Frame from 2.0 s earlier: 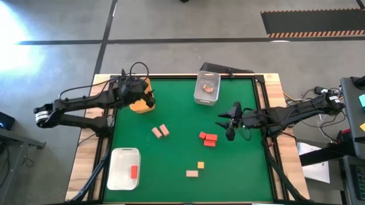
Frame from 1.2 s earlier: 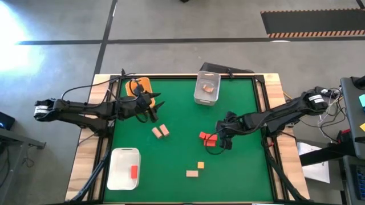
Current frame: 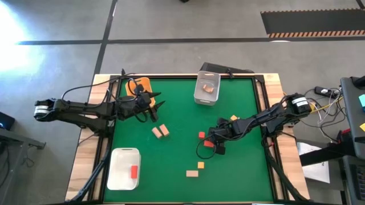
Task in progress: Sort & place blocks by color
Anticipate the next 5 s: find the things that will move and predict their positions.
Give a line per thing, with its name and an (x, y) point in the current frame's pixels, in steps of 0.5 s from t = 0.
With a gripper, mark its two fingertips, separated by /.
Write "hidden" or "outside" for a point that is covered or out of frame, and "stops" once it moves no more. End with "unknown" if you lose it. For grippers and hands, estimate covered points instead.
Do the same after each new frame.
red rectangular block: (210, 137) (212, 130) (201, 125) (196, 126) (195, 127) (195, 127) (194, 127) (194, 127) (193, 127) (180, 129) hidden
robot's left gripper: (161, 94)/(165, 100) (161, 94)/(165, 100) (176, 108)/(177, 116) (188, 118)/(189, 127) (194, 122)/(194, 131) (193, 124)/(193, 132) (195, 124)/(195, 131) (195, 125)/(195, 130) (194, 125)/(195, 130) (179, 126)/(181, 130) (146, 150)/(148, 154)
robot's right gripper: (212, 141)/(213, 136) (214, 136)/(214, 132) (199, 128)/(200, 124) (195, 131)/(195, 126) (194, 131)/(194, 126) (193, 131)/(193, 126) (191, 132)/(191, 127) (191, 133)/(191, 126) (191, 134)/(191, 125) (198, 133)/(198, 122) (199, 133)/(199, 123)

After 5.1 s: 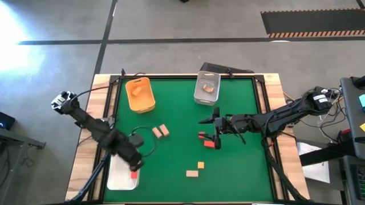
pink cylinder block: (157, 133) (157, 133) (157, 133) (157, 133) (157, 133) hidden hidden hidden (177, 125) (185, 123) (192, 121)
pink cylinder block: (164, 130) (164, 130) (164, 130) (164, 130) (164, 130) hidden hidden hidden (173, 129) stops
robot's left gripper: (135, 154)/(137, 158) (121, 160)/(125, 163) (122, 161)/(128, 165) (150, 144)/(153, 151) (161, 129)/(159, 136) (158, 130)/(154, 137) (160, 129)/(157, 136) (156, 130)/(155, 134) (181, 127)/(181, 131) (188, 123)/(188, 128) (194, 116)/(196, 121)
robot's right gripper: (198, 134)/(198, 123) (198, 134)/(198, 124) (198, 134)/(198, 124) (199, 134)/(199, 125) (207, 128)/(208, 119) (205, 129)/(206, 120) (204, 130)/(205, 121) (204, 130)/(205, 121) (196, 131)/(196, 121) (189, 127)/(191, 117) (188, 120)/(191, 111)

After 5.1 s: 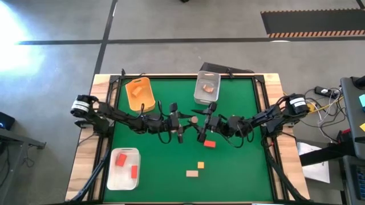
pink cylinder block: (194, 120) (197, 114) (200, 108) (202, 103) hidden hidden hidden (210, 87) stops
robot's left gripper: (195, 116)/(196, 121) (194, 115)/(196, 120) (192, 111)/(195, 120) (187, 115)/(189, 123) (180, 113)/(183, 121) (180, 111)/(184, 118) (177, 120)/(181, 127) (177, 124)/(179, 131) (177, 125)/(180, 132) (180, 124)/(182, 131) (176, 117)/(178, 125)
robot's right gripper: (188, 119)/(192, 110) (189, 118)/(192, 111) (191, 117)/(192, 112) (200, 92)/(203, 89) (205, 75)/(208, 73) (204, 75)/(208, 72) (199, 91)/(202, 86) (201, 119)/(201, 114) (203, 119)/(204, 114) (209, 130)/(209, 123) (202, 139)/(203, 130)

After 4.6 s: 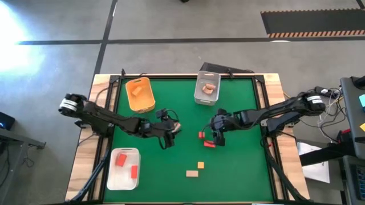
small red cube: (202, 135) (200, 134) (198, 134) (196, 132) (196, 126) (195, 121) (193, 118) stops
robot's left gripper: (179, 122)/(181, 130) (176, 116)/(178, 125) (177, 117)/(179, 126) (183, 126)/(184, 135) (188, 126)/(188, 135) (191, 120)/(194, 128) (193, 117)/(196, 125) (194, 119)/(195, 123) (192, 119)/(193, 121) (190, 111)/(194, 120) (192, 112)/(194, 119)
robot's right gripper: (208, 134)/(209, 125) (201, 140)/(201, 131) (199, 138)/(199, 134) (195, 136)/(194, 131) (196, 130)/(195, 126) (194, 122)/(193, 118) (193, 119)/(192, 116) stops

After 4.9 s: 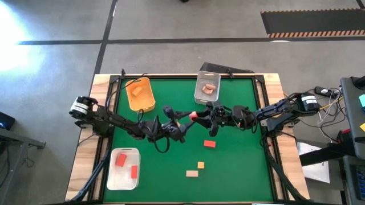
small red cube: (193, 116) (193, 116) (186, 133) (161, 155) hidden hidden (127, 162) stops
robot's left gripper: (192, 112)/(195, 120) (192, 114)/(194, 118) (189, 121)/(191, 126) (160, 154)/(161, 159) (124, 164)/(127, 168) (125, 163)/(129, 169) (152, 146)/(153, 154) (165, 135)/(164, 143) (166, 124)/(165, 132) stops
robot's right gripper: (193, 117)/(193, 114) (193, 118)/(192, 115) (196, 115)/(197, 108) (201, 111)/(203, 103) (200, 112)/(202, 104) (201, 113)/(202, 107) (200, 125)/(201, 119) (202, 130)/(205, 123) (219, 131)/(225, 125) (225, 132)/(232, 127) (225, 130)/(232, 125)

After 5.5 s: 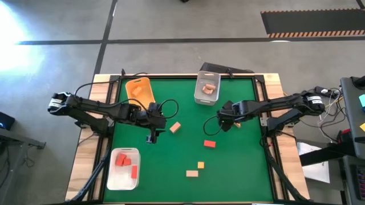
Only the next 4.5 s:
yellow-orange block: hidden hidden hidden hidden hidden hidden (201, 116) (190, 118) (186, 118) (185, 123)
robot's left gripper: (166, 122)/(165, 130) (166, 122)/(165, 130) (167, 122)/(166, 130) (167, 122)/(166, 130) (168, 121)/(167, 129) (171, 121)/(170, 129) (181, 120)/(181, 128) (183, 117)/(184, 126) stops
robot's right gripper: (227, 120)/(234, 114) (228, 124)/(234, 117) (229, 123)/(232, 118) (227, 123)/(232, 118) (227, 123)/(232, 117) (226, 122)/(228, 119) (200, 117)/(202, 114) (191, 118)/(191, 115) (187, 119)/(186, 117) (186, 123)/(185, 121)

